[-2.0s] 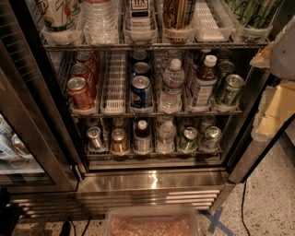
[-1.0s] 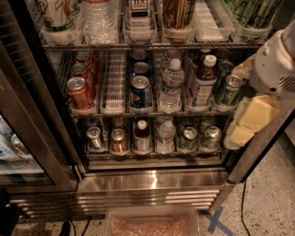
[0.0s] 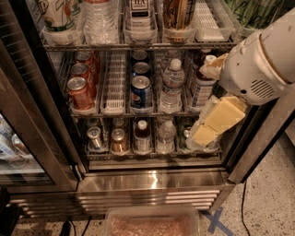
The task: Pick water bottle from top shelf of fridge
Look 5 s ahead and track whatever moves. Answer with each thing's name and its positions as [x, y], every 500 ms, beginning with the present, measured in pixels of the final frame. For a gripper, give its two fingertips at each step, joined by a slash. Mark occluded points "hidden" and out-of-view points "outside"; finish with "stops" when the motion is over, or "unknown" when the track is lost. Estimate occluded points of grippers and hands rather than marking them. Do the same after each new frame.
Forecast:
robot gripper with yellow fingers: [189, 145]/[200, 70] [174, 140]/[191, 65] [140, 126]/[170, 55] [118, 100]/[160, 37] [104, 87]/[156, 29] [83, 80]/[144, 25] [48, 67]/[122, 19] [30, 74]/[115, 26] [24, 76]/[114, 26] [19, 78]/[112, 27] [14, 72]/[105, 16]

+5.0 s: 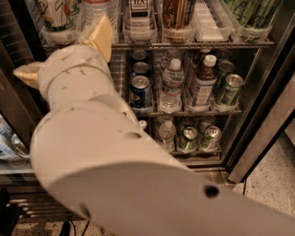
robot gripper with yellow fingers: [14, 72]/[105, 16] [19, 47]/[106, 4] [29, 30]/[108, 0] [41, 16]/[111, 0] [57, 7]/[115, 0] [62, 12]/[117, 0] [65, 14]/[117, 0] [69, 12]/[115, 0] [72, 9]/[116, 0] [75, 6]/[118, 0] [76, 5]/[119, 0]

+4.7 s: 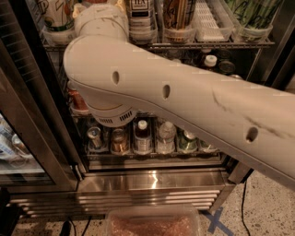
clear water bottle with red-edged label: [98, 11] [98, 11] [97, 11] [96, 10] [95, 10] [95, 10] [94, 10] [94, 11] [94, 9] [94, 8] [93, 4]
robot gripper with yellow fingers: [76, 5]/[119, 0] [76, 5]/[119, 0] [76, 6]/[117, 0] [76, 7]/[115, 0] [77, 7]/[112, 0] stops

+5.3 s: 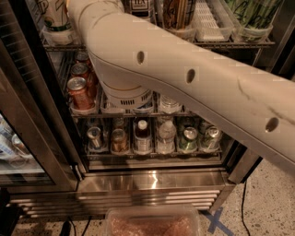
clear water bottle with red-edged label: [92, 0] hidden hidden [88, 4] [91, 9] [136, 24] [164, 33] [154, 35] [148, 42] [162, 51] [159, 59]
robot gripper with yellow fingers: [69, 0]/[109, 0] [68, 0]/[109, 0] [67, 0]/[110, 0] [61, 8]/[103, 2] [68, 12]/[109, 6] [114, 31]/[149, 24] [140, 43]/[173, 38] [133, 46]/[164, 38] [128, 55]/[157, 46] [142, 66]/[165, 55] [142, 78]/[156, 63]

